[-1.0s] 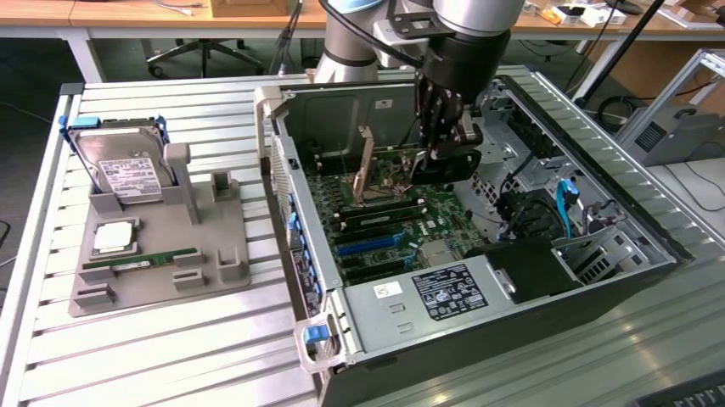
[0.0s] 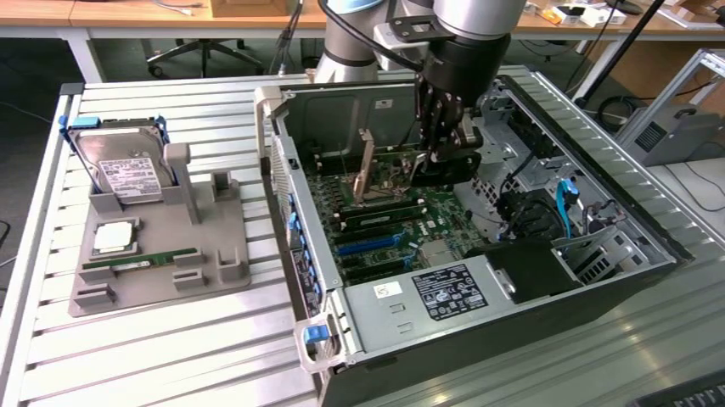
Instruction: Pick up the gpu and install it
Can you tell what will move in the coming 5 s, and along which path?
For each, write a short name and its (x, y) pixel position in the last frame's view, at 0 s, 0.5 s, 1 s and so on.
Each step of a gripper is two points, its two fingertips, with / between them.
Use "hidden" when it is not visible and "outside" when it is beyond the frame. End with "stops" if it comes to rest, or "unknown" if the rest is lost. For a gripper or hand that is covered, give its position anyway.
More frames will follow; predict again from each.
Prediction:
graphics card with metal bracket: (421, 171) (421, 172) (420, 173) (420, 174) (419, 175) (419, 176) (418, 177) (416, 180) (412, 186) (407, 194) (404, 197)
gripper: (425, 158)/(430, 167) (425, 159)/(430, 169) (424, 160)/(429, 169) (424, 161)/(429, 170) (424, 162)/(429, 171) (423, 163)/(428, 173) (423, 164)/(427, 174) (422, 166)/(427, 175) (418, 171)/(423, 180) (414, 181)/(419, 190) (407, 186)/(412, 195)

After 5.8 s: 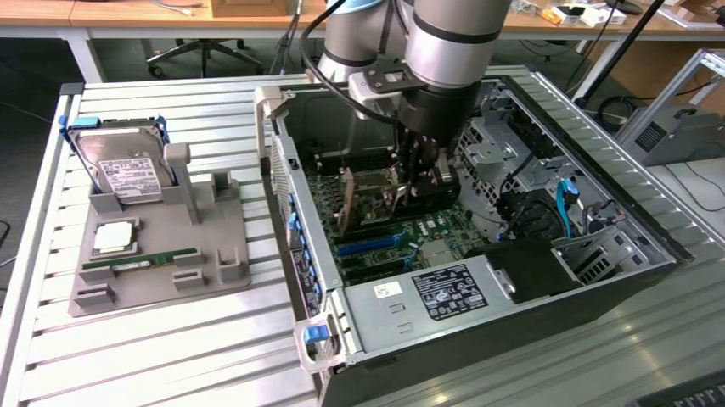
graphics card with metal bracket: (402, 200) (401, 202) (399, 204) (398, 206) (397, 207) (396, 209) (395, 210) (394, 212) (392, 213) stops
gripper: (406, 190)/(411, 199) (404, 192)/(409, 201) (403, 194)/(408, 204) (402, 196)/(406, 205) (401, 197)/(405, 207) (400, 199)/(405, 209) (399, 200)/(403, 210) (397, 202)/(402, 212) (396, 204)/(400, 213) stops

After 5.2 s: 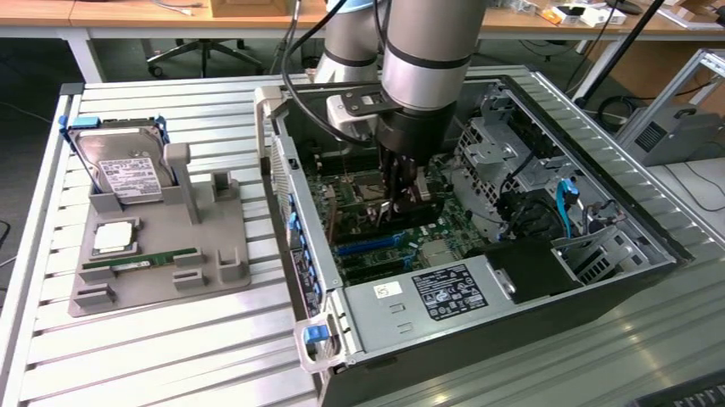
graphics card with metal bracket: (387, 218) (386, 220) (384, 222) (382, 223) (381, 225) (379, 226) (378, 227) stops
gripper: (390, 205)/(394, 215) (386, 208)/(390, 218) (384, 210)/(388, 220) (382, 211)/(386, 221) (381, 213)/(385, 223) (379, 214)/(384, 224) (378, 215)/(382, 225) stops

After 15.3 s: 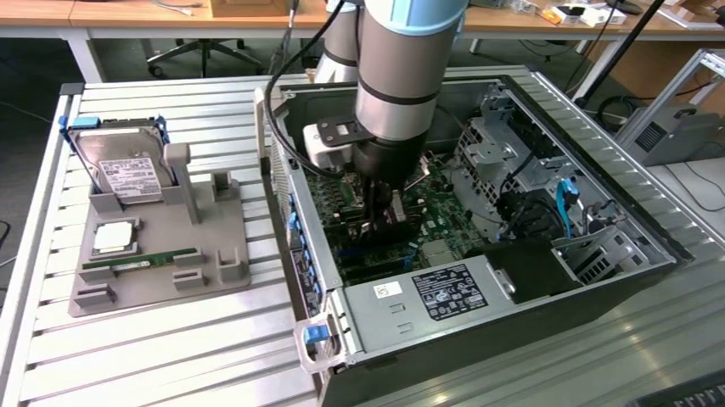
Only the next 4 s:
gripper: (370, 218)/(376, 232) (372, 212)/(378, 226) (372, 211)/(378, 224) (374, 216)/(375, 218) (376, 217)/(376, 217) (386, 215)/(386, 215) (393, 214)/(394, 214) stops

